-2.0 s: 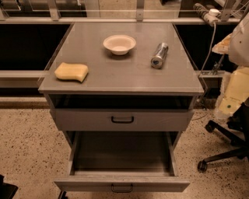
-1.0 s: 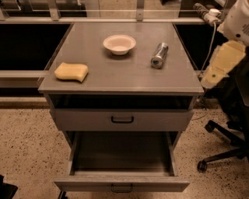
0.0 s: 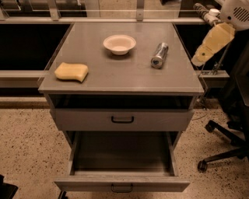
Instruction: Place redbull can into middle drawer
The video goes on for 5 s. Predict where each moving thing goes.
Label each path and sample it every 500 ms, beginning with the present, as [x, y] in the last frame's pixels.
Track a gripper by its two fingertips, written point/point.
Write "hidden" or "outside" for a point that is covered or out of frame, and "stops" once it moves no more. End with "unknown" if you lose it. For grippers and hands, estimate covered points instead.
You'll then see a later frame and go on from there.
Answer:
robot gripper with yellow fingers: [195, 64]/[219, 5] [177, 51]/[205, 7] [163, 44]/[197, 7] [165, 42]/[200, 9] [168, 41]/[204, 11] [170, 41]/[206, 12] [171, 40]/[206, 13] [166, 39]/[201, 13] [150, 35]/[182, 12] [149, 40]/[181, 17] [148, 47]/[179, 24]

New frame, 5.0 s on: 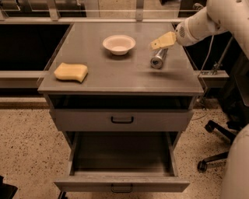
silver and blue Red Bull can: [160, 56] [160, 56] [160, 56] [159, 56] [158, 56] [153, 55] [152, 54] [153, 54] [156, 56] [161, 62] [164, 76]
robot gripper with yellow fingers: [148, 47]/[179, 24] [143, 53]/[174, 32] [135, 53]/[166, 35] [132, 58]/[162, 40] [134, 61]/[162, 44] [142, 62]/[159, 49] [145, 59]/[156, 51] [146, 60]/[157, 51] [149, 61]/[161, 53] [153, 67]/[167, 58] [154, 79]/[169, 71]

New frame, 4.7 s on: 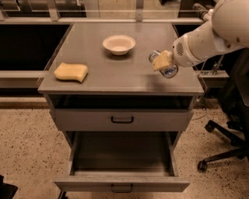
silver and blue Red Bull can: [163, 64] [164, 82] [164, 88] [164, 95] [161, 115] [167, 140] [168, 149] [164, 149] [157, 151] [150, 156] [144, 160]
robot gripper with yellow fingers: [154, 69]/[169, 59] [153, 85]/[170, 76] [154, 90]/[170, 82] [153, 97]/[170, 89] [150, 117]/[168, 110] [157, 140]/[173, 136] [159, 148]/[174, 145] [156, 148]/[171, 145] [149, 150]/[163, 149] [143, 155]/[156, 155] [136, 159]/[150, 158]

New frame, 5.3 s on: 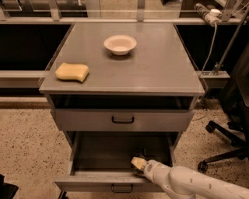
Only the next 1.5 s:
robot gripper with yellow fingers: [132, 161]/[145, 160] [131, 161]/[145, 159] [129, 159]/[147, 159] [127, 157]/[149, 159]

